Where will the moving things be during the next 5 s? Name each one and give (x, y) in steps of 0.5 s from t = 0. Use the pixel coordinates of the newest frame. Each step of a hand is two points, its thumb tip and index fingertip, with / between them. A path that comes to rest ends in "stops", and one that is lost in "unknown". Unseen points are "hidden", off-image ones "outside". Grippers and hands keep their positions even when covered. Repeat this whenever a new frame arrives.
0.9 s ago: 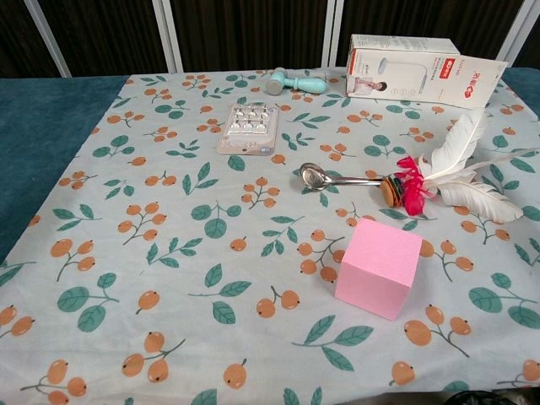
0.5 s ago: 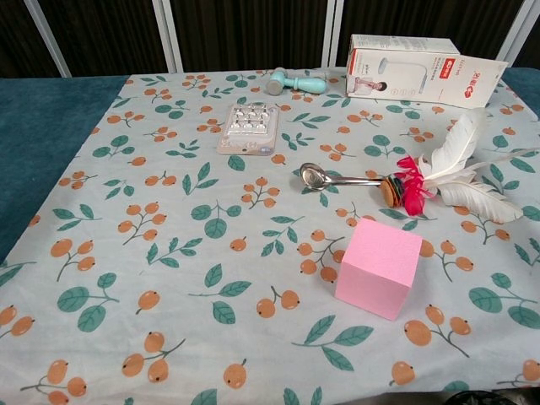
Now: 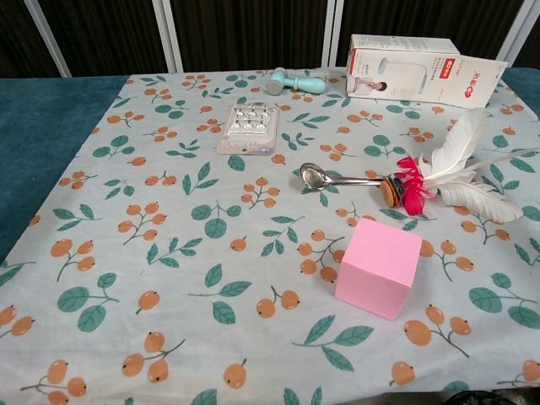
white feather shuttlecock with pink base: (451, 172) (451, 172) (451, 172) (451, 172) (451, 172) (451, 172) (451, 172) (451, 172) (451, 171) (446, 159) (435, 138)
right robot hand: outside outside outside (531, 155)/(510, 115) (514, 165)/(503, 138) (506, 166)/(502, 149) (501, 163)/(501, 152) (504, 163)/(510, 156) (503, 162)/(512, 156) (489, 138)/(502, 132) (460, 106)/(480, 102)

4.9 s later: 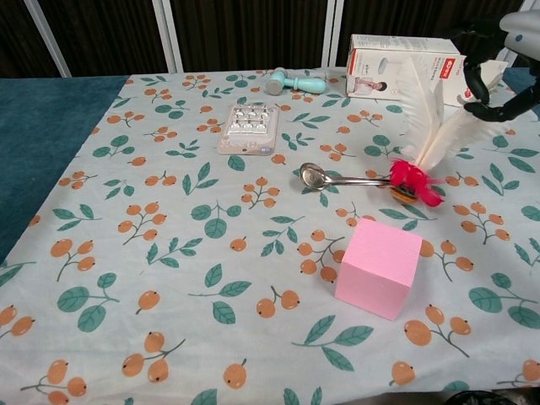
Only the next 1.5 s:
right robot hand: (466, 106)/(485, 103) (439, 103)/(460, 99) (438, 115)/(463, 112) outside

